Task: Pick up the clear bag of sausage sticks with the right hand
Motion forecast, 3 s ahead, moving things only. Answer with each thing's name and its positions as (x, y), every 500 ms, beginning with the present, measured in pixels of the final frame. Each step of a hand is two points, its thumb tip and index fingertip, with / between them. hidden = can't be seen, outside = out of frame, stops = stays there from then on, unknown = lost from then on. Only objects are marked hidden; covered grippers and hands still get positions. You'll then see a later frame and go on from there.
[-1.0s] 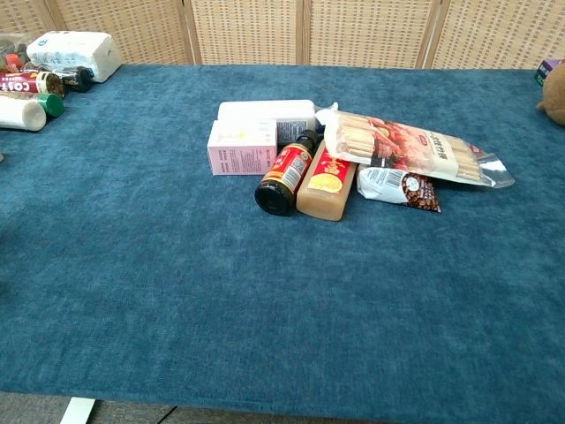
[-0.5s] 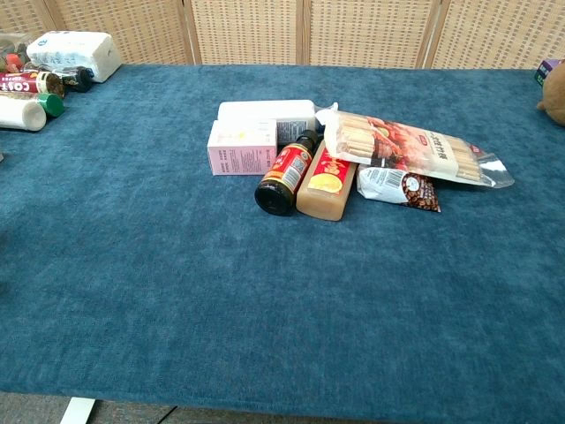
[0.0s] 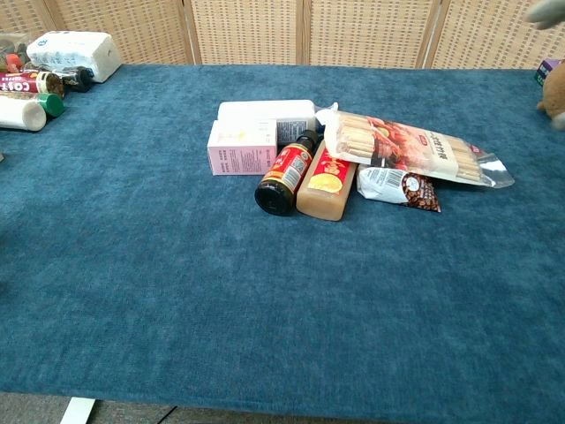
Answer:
clear bag of sticks with red label: (412, 148) (412, 148) (412, 148) (416, 147) (422, 144) (452, 78) (531, 15)
right robot hand: (554, 124)/(525, 18) (430, 141)/(407, 72) (404, 152)/(392, 93) (400, 174)/(394, 116) (400, 178)/(404, 123) (423, 113)/(435, 49) outside

